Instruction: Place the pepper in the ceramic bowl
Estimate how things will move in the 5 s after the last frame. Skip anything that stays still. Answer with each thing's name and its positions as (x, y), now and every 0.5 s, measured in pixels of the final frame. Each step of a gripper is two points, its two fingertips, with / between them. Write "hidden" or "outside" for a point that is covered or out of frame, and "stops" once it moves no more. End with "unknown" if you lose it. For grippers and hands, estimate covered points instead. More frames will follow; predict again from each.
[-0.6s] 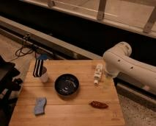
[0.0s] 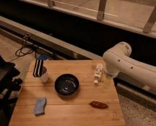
robot's right gripper: (105, 87)/(110, 71) (105, 87)/(110, 71) (105, 87)/(110, 71) (105, 88)/(110, 71) (104, 91)/(109, 74) (103, 96)/(108, 79) (103, 101)/(108, 82) (102, 103)/(107, 84) (101, 104)/(105, 86) (100, 105)/(104, 86) (99, 105)/(103, 86)

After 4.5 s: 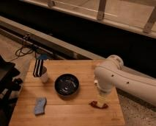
robot's right gripper: (100, 105)/(104, 86) (99, 105)/(103, 86) (97, 107)/(100, 89) (96, 111)/(99, 94) (95, 112)/(97, 94) (94, 111)/(96, 94) (94, 111)/(96, 94) (94, 111)/(96, 94) (95, 110)/(96, 93) stops

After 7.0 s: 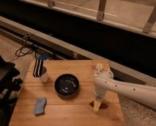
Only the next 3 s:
dark red pepper: (99, 105) (99, 105) (98, 102) (97, 99) (96, 95) (95, 92) (94, 89)
robot's right gripper: (95, 110)/(97, 95) (95, 110)/(97, 94) (98, 110)/(100, 96) (101, 107)/(102, 102) (101, 105)/(102, 104) (97, 96)/(97, 95) (95, 89)/(95, 89)

